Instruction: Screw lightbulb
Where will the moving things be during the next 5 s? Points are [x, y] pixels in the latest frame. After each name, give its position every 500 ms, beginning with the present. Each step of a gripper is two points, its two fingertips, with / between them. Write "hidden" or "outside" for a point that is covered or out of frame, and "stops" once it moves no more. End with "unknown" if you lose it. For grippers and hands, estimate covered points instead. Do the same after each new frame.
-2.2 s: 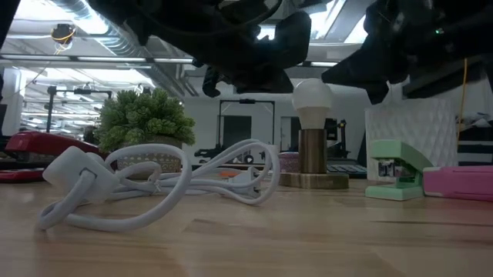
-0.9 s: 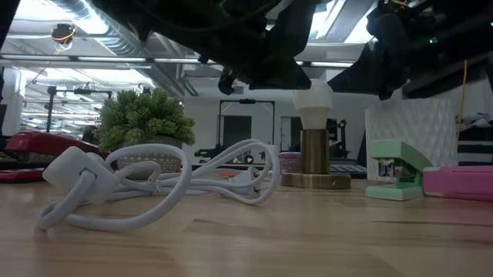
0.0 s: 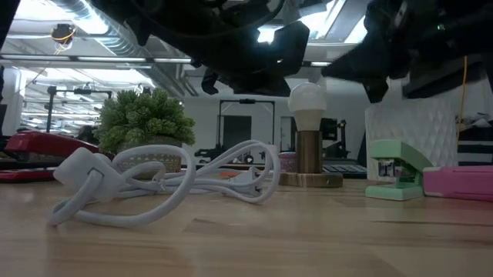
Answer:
white lightbulb: [308, 109] [307, 109] [307, 109] [304, 108] [300, 107] [298, 107] stops
brass lamp base with socket: [310, 163] [309, 163] [308, 163] [305, 163] [302, 163] stops
white power cord with plug: [162, 182] [162, 182] [163, 182] [163, 182] [166, 181] [171, 178] stops
white textured pot: [411, 140] [411, 140] [411, 140] [411, 140] [413, 140] [419, 140] stops
robot's left gripper: [287, 91]/[287, 91] [302, 63]/[302, 62] [306, 98]/[306, 98] [295, 101]/[295, 101] [276, 107]/[276, 107] [267, 84]/[267, 84] [286, 84]/[286, 83] [285, 89]/[285, 89] [284, 92]/[284, 92] [283, 93]/[283, 93] [285, 102]/[285, 102]
robot's right gripper: [321, 75]/[321, 76] [318, 68]/[318, 69] [313, 93]/[313, 94] [312, 93]/[313, 94] [315, 89]/[315, 90] [308, 56]/[307, 57] [307, 93]/[307, 93] [306, 111]/[306, 112] [306, 111]/[306, 112] [306, 111]/[306, 112] [303, 106]/[304, 107]

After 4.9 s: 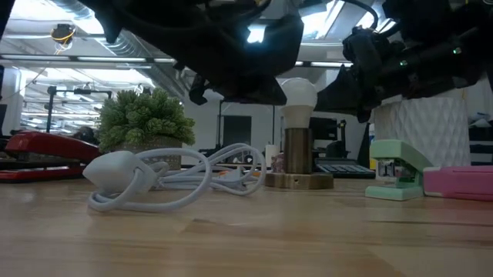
white lightbulb: [297, 106] [295, 105] [291, 103] [286, 101] [283, 100] [279, 98] [278, 97] [283, 96] [288, 95] [287, 99] [285, 102]
brass lamp base with socket: [298, 163] [296, 163] [291, 163] [286, 163] [282, 162] [279, 162] [280, 162] [285, 163] stops
white power cord with plug: [173, 177] [173, 177] [172, 175] [172, 173] [170, 171] [162, 171] [160, 169] [157, 170] stops
robot's left gripper: [282, 99]/[282, 99] [281, 109]/[281, 109] [264, 119]/[264, 119] [251, 73]/[251, 73] [260, 89]/[260, 89] [264, 91]/[265, 91] [259, 86]/[259, 86] [262, 77]/[262, 76] [255, 53]/[255, 53] [253, 84]/[253, 84] [260, 84]/[260, 84]
robot's right gripper: [304, 106]/[304, 107] [303, 105]/[303, 106] [308, 100]/[308, 101] [308, 45]/[307, 47] [314, 76]/[314, 77] [294, 80]/[294, 81] [293, 87]/[293, 88] [294, 86]/[294, 87] [294, 29]/[294, 30] [291, 68]/[291, 70] [291, 78]/[291, 79]

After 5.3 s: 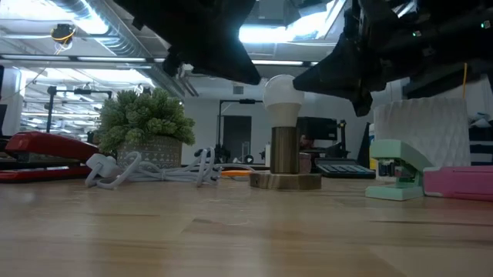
white lightbulb: [284, 104] [284, 104] [287, 104] [293, 104] [297, 100] [298, 99] [298, 99] [303, 98] [311, 96] stops
brass lamp base with socket: [285, 163] [285, 163] [287, 163] [294, 163] [297, 163] [298, 163] [297, 163] [302, 163] [310, 164] stops
white textured pot: [421, 140] [421, 140] [421, 140] [428, 141] [435, 142] stops
robot's left gripper: [257, 79]/[257, 79] [257, 94]/[257, 94] [273, 94]/[274, 94] [272, 90]/[272, 90] [278, 69]/[279, 69] [275, 61]/[275, 60] [284, 79]/[284, 79] [283, 78]/[283, 78] [272, 71]/[272, 71] [273, 82]/[273, 82] [288, 83]/[288, 83]
robot's right gripper: [293, 85]/[293, 86] [297, 85]/[297, 86] [301, 98]/[302, 99] [304, 99]/[304, 100] [305, 94]/[306, 95] [309, 55]/[309, 57] [314, 85]/[315, 86] [317, 85]/[318, 86] [315, 58]/[315, 59] [331, 45]/[331, 46] [326, 73]/[326, 74]

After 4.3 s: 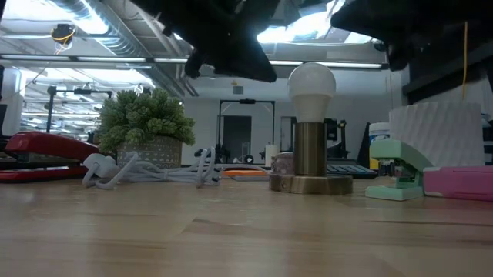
white lightbulb: [311, 96] [310, 96] [309, 96] [308, 96] [307, 96] [305, 97] [305, 97] [306, 96] [303, 98] [301, 98] [299, 99]
robot's left gripper: [273, 77]/[273, 77] [278, 82]/[278, 82] [289, 83]/[289, 82] [293, 71]/[293, 71] [287, 45]/[287, 45] [284, 81]/[284, 81] [286, 79]/[286, 79] [289, 73]/[289, 73] [287, 52]/[288, 52] [280, 87]/[280, 87] [285, 86]/[285, 86]
robot's right gripper: [328, 23]/[328, 24] [325, 71]/[326, 72] [327, 76]/[328, 77] [322, 82]/[322, 83] [326, 42]/[326, 44] [327, 67]/[327, 68] [316, 82]/[317, 83] [317, 86]/[318, 87] [321, 52]/[322, 54] [324, 72]/[324, 73] [314, 86]/[314, 87]

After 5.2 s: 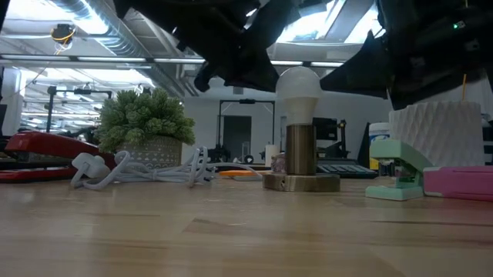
white lightbulb: [299, 99] [307, 97] [307, 97] [305, 100] [304, 102] [302, 103] [302, 103] [302, 103] [302, 103] [293, 134] [211, 158]
brass lamp base with socket: [301, 163] [306, 163] [306, 163] [304, 163] [302, 163] [300, 163] [300, 163] [300, 163] [300, 163] [315, 163] [320, 163]
robot's left gripper: [284, 87]/[284, 87] [286, 77]/[286, 77] [276, 63]/[276, 63] [278, 87]/[278, 87] [286, 85]/[286, 85] [287, 68]/[287, 68] [258, 65]/[258, 65] [278, 100]/[278, 100] [284, 95]/[284, 95] [292, 83]/[292, 83] [291, 84]/[291, 84]
robot's right gripper: [315, 87]/[316, 88] [315, 88]/[315, 89] [311, 59]/[311, 60] [313, 70]/[313, 71] [319, 86]/[320, 87] [321, 80]/[322, 81] [330, 36]/[330, 38] [316, 90]/[316, 90] [315, 96]/[316, 96] stops

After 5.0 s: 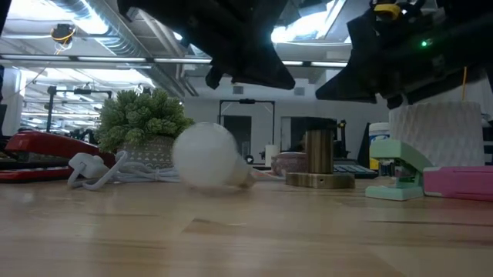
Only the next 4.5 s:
white lightbulb: [211, 158] [210, 162] [205, 164] [199, 164] stops
robot's left gripper: [291, 84]/[291, 84] outside outside outside outside [158, 11]/[158, 11] [148, 63]/[148, 63] [141, 92]/[141, 92] [135, 108]/[135, 108] [132, 94]/[132, 94]
robot's right gripper: [316, 95]/[316, 96] [307, 92]/[307, 93] outside outside outside [409, 12]/[409, 13] [399, 59]/[399, 60] stops

